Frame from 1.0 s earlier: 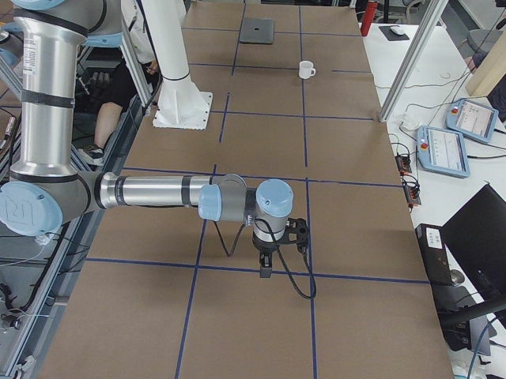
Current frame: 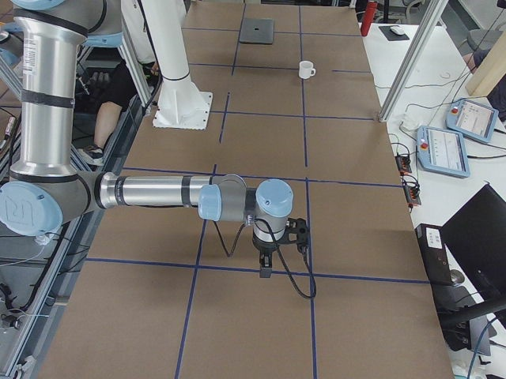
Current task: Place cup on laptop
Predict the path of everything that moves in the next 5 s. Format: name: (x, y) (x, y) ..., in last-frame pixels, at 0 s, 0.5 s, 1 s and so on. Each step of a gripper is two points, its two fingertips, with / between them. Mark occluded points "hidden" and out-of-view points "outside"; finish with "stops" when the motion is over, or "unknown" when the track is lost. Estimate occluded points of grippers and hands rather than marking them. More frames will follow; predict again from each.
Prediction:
white mug: (306, 69) (306, 69) (306, 69) (306, 69) (306, 69) (306, 69) (304, 62) (292, 49) (276, 34) (262, 21) (261, 21)
right gripper: outside outside (303, 54)/(303, 51) (310, 65)/(310, 62) (315, 75)/(315, 72) (313, 76)/(313, 74) (312, 68)/(312, 67) (300, 54)/(300, 52) (283, 38)/(283, 36) (269, 25)/(269, 24) (268, 25)/(268, 23)

